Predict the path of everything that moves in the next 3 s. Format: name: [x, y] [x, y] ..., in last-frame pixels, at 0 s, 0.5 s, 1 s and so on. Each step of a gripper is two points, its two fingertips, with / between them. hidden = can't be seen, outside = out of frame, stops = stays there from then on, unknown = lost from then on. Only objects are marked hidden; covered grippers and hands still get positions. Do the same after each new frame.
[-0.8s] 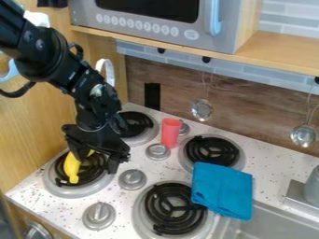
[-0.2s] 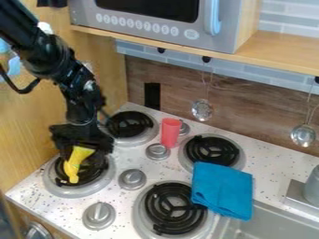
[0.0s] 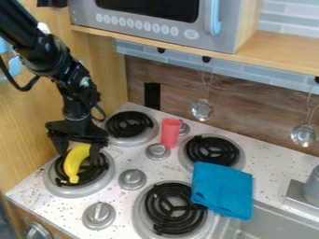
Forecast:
yellow toy banana: [76, 160] [77, 160] [85, 161] [86, 157] [105, 153] [125, 160] [146, 167]
black robot gripper: [63, 155]/[94, 163] [65, 160]/[95, 163] [71, 162]/[95, 163] [74, 157]/[95, 158] [96, 150]/[115, 156] [117, 156]/[135, 163] [138, 161]/[156, 171]

